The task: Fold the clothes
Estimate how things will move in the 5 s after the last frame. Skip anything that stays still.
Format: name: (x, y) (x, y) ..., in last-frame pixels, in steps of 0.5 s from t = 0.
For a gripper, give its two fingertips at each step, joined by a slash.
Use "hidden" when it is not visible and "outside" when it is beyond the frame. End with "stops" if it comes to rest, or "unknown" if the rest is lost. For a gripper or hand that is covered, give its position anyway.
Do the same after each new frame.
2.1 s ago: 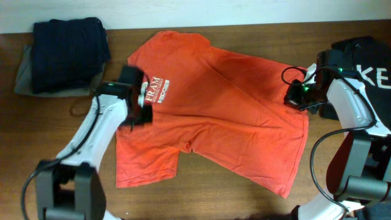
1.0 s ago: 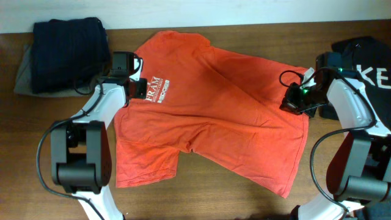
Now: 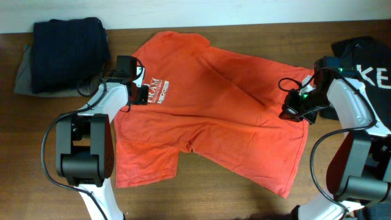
orange t-shirt: (209, 111) (209, 111) (208, 111) (204, 113) (192, 119) stops
robot's left gripper: (137, 97)/(137, 97) (137, 98)/(137, 98) (137, 99)/(137, 99) (130, 112)/(130, 112) (114, 131)/(114, 131) (119, 129)/(119, 129) (114, 86)/(141, 82) (108, 61)/(134, 64) (117, 53)/(139, 58) (122, 56)/(138, 61) (125, 56)/(135, 59)
robot's right gripper: (280, 116)/(280, 116) (280, 115)/(281, 115) (280, 115)/(281, 115) (281, 112)/(281, 113) (280, 111)/(281, 112) (280, 107)/(282, 108) (278, 107)/(283, 110) (277, 109)/(281, 112) (264, 111)/(269, 114) stops

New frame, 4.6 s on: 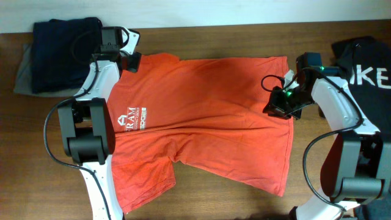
robot's left gripper: (123, 55)/(137, 59) (125, 56)/(135, 59) (128, 60)/(136, 63) (127, 45)/(128, 46) (109, 45)/(115, 46) (103, 41)/(129, 46) (125, 34)/(144, 40) (131, 46)/(147, 52) (137, 52)/(144, 55) (127, 16)/(131, 17) (152, 36)/(170, 41)
robot's right gripper: (264, 111)/(268, 114) (264, 111)/(268, 114) (264, 112)/(268, 114) (264, 111)/(268, 114) (264, 111)/(268, 113) (264, 107)/(268, 110) (263, 101)/(268, 103) (263, 104)/(268, 106) stops

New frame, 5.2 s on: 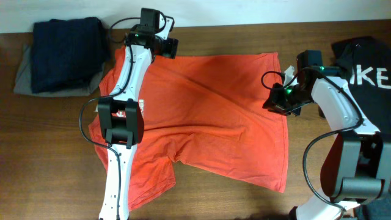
robot's left gripper: (158, 44)/(175, 48) (149, 51)/(165, 52) (153, 59)/(156, 59) (147, 36)/(152, 36) (153, 25)/(162, 25) (161, 43)/(175, 44) (161, 49)/(167, 49) (161, 29)/(161, 29) (145, 22)/(171, 23) (131, 39)/(157, 41) (127, 56)/(153, 60)
robot's right gripper: (264, 106)/(268, 109) (264, 107)/(268, 109) (264, 107)/(268, 109) (264, 106)/(268, 109) (264, 106)/(268, 109) (264, 108)/(268, 111) (264, 109)/(268, 111) (264, 109)/(269, 111) (265, 101)/(268, 102) (268, 68)/(269, 68) (258, 53)/(258, 53)

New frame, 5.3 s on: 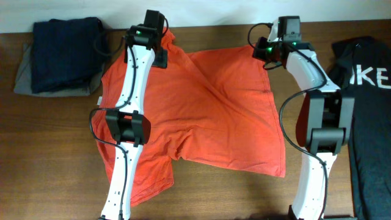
orange t-shirt: (185, 111) (185, 111) (191, 110) (197, 108) (200, 107) stops
robot's left gripper: (133, 60)/(159, 63) (137, 68)/(163, 71) (137, 69)/(163, 72) (139, 70)/(165, 72) (145, 64)/(170, 65) (136, 42)/(165, 45) (101, 37)/(136, 38) (43, 73)/(89, 65) (85, 152)/(119, 141) (107, 180)/(136, 167) (110, 196)/(137, 179)
robot's right gripper: (254, 50)/(254, 50) (250, 55)/(250, 55) (252, 55)/(252, 56) (279, 54)/(279, 54) (288, 50)/(292, 52) (306, 7)/(334, 21) (321, 8)/(354, 24) (328, 75)/(368, 91) (297, 119)/(329, 135) stops

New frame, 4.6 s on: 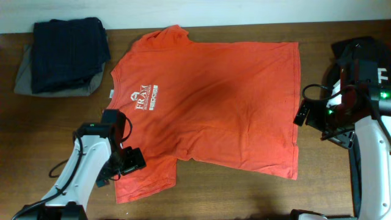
robot's left gripper: (109, 183)/(138, 170) (110, 196)/(136, 179) (115, 195)/(139, 175) (108, 190)/(128, 168) (117, 177)/(118, 175) (118, 175)/(118, 175) (118, 175)/(118, 175) (118, 175)/(118, 175) (118, 175)/(118, 175) (116, 174)/(116, 174) (107, 152)/(107, 152)
robot's right gripper: (295, 120)/(327, 136) (295, 120)/(327, 136) (295, 120)/(327, 136) (295, 122)/(327, 137) (296, 122)/(327, 140) (285, 147)/(310, 170) (277, 160)/(292, 185) (275, 163)/(285, 182) (279, 173)/(279, 174) (282, 180)/(282, 180) (296, 148)/(296, 148)

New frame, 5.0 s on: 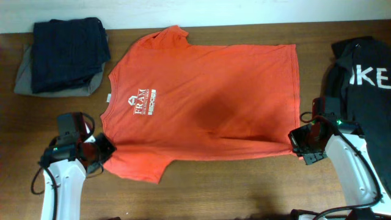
orange t-shirt: (199, 104) (201, 95) (202, 90) stops
robot's left gripper: (107, 152)/(107, 152) (100, 124)/(100, 124) (103, 117)/(103, 117) (115, 102)/(115, 102) (116, 105)/(119, 103) (105, 104)/(119, 96) (102, 116)/(123, 105) (116, 122)/(134, 111) (120, 121)/(135, 112) (126, 109)/(126, 109) (123, 94)/(123, 94)
robot's right gripper: (296, 148)/(296, 148) (297, 140)/(297, 140) (296, 128)/(296, 128) (294, 125)/(294, 125) (296, 126)/(296, 126) (292, 104)/(307, 127) (294, 89)/(317, 110) (285, 100)/(309, 119) (285, 103)/(309, 122) stops

